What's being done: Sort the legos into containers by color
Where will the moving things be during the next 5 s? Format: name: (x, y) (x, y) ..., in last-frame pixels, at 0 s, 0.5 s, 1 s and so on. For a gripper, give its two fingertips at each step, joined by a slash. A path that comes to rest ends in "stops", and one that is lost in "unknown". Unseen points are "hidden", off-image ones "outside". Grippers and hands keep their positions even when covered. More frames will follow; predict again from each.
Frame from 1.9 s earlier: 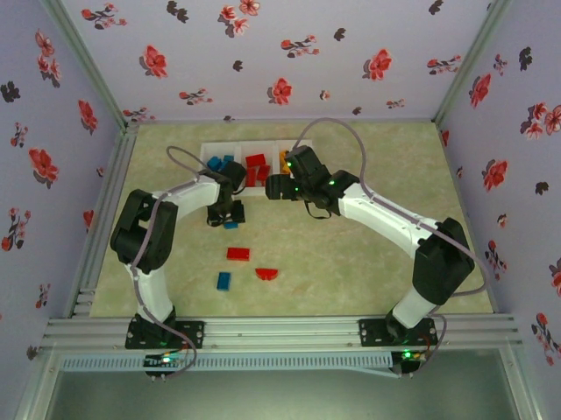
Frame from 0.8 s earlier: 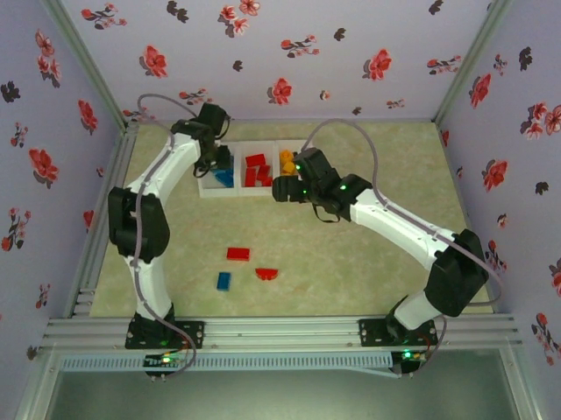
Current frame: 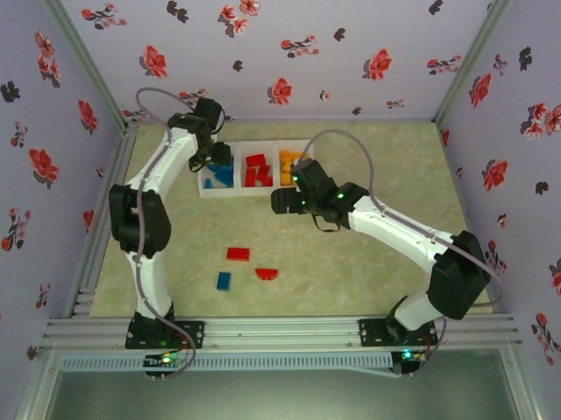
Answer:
red half-round lego: (266, 274) (266, 274) (266, 274) (266, 274) (266, 274) (267, 274) (267, 274) (267, 273) hidden hidden (258, 171)
robot's left gripper: (202, 163)/(223, 162) (187, 183)/(210, 181) (187, 192)/(210, 191) (186, 194)/(208, 192) (185, 195)/(208, 193) (185, 195)/(207, 192) (181, 195)/(204, 193) (179, 198)/(202, 195) (177, 197)/(200, 194) (174, 202)/(197, 198) (182, 215)/(207, 211)
robot's right gripper: (278, 200)/(304, 198) (260, 256)/(287, 252) (261, 276)/(286, 271) (271, 276)/(291, 270) (263, 280)/(282, 267) (262, 277)/(274, 260) (265, 280)/(272, 265) (268, 274)/(271, 268) (269, 237)/(273, 233) (252, 166)/(257, 164) (249, 157)/(267, 151)

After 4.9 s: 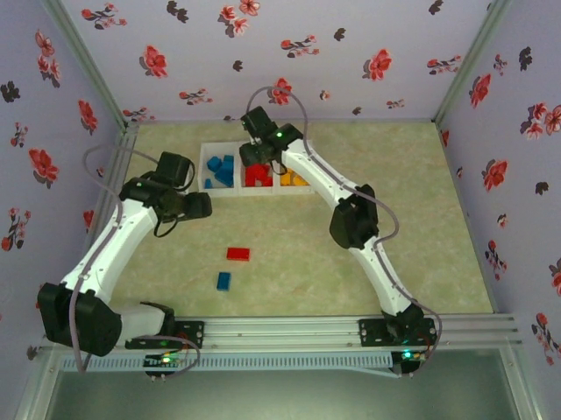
red rectangular lego brick: (238, 254) (238, 254) (238, 254) (238, 254) (239, 254) (245, 233) (254, 193) (259, 162) stops
robot's left gripper: (180, 213)/(204, 208) (199, 231)/(225, 227) (220, 247)/(245, 244) (225, 252)/(251, 250) (231, 251)/(250, 250) (237, 239)/(255, 239) (245, 182)/(263, 182) (243, 157)/(266, 157) (226, 163)/(250, 162) (200, 179)/(227, 176) (189, 184)/(216, 181)
robot's right gripper: (248, 158)/(264, 153) (263, 167)/(284, 162) (265, 180)/(287, 175) (263, 182)/(287, 176) (263, 182)/(287, 176) (270, 179)/(295, 174) (297, 175)/(326, 171) (303, 191)/(332, 189) (278, 210)/(305, 205) (232, 262)/(258, 254) (211, 283)/(232, 278)

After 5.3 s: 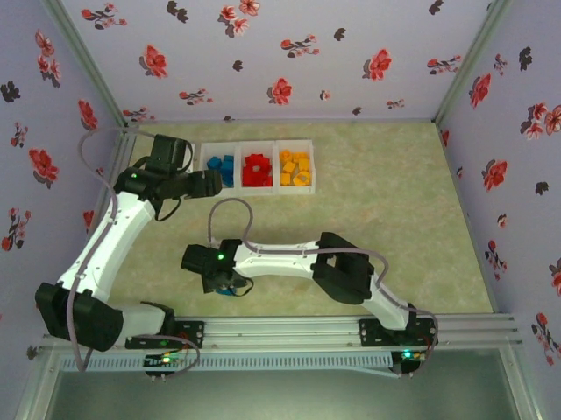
blue rectangular lego brick: (225, 289) hidden hidden hidden hidden hidden hidden hidden (227, 162) (227, 165) (227, 167)
robot's left gripper: (188, 185)/(215, 182) (187, 187)/(214, 184) (187, 188)/(214, 185) (187, 188)/(213, 185) (186, 190)/(213, 187) (184, 188)/(211, 185) (174, 177)/(201, 173) (169, 178)/(196, 173) (167, 180)/(194, 174) (165, 180)/(194, 174) (156, 155)/(193, 149)
robot's right gripper: (214, 284)/(235, 280) (216, 288)/(237, 283) (221, 298)/(246, 291) (227, 304)/(249, 287) (230, 295)/(245, 280) (236, 278)/(247, 268) (242, 205)/(255, 198) (232, 152)/(246, 148) (221, 146)/(234, 144) (210, 146)/(235, 143) (243, 133)/(275, 124)

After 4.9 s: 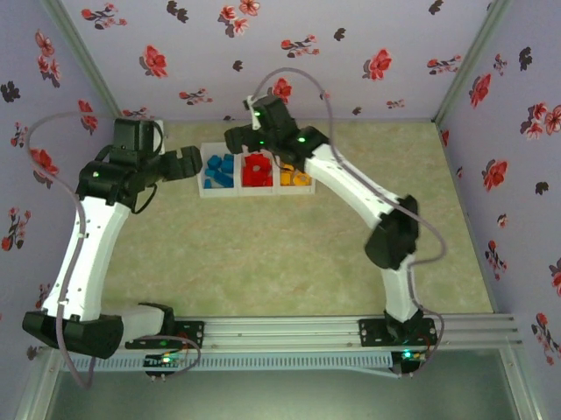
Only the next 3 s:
robot's left gripper: (158, 165)/(193, 158) (153, 128)/(190, 123) (129, 170)/(163, 159) (138, 208)/(167, 197) (149, 206)/(178, 200) (157, 196)/(186, 194) (154, 198)/(184, 195)
robot's right gripper: (233, 136)/(264, 128) (306, 132)/(342, 128) (388, 150)/(425, 160) (393, 177)/(428, 187) (378, 182)/(410, 187) (375, 196)/(404, 200) (376, 192)/(405, 197)

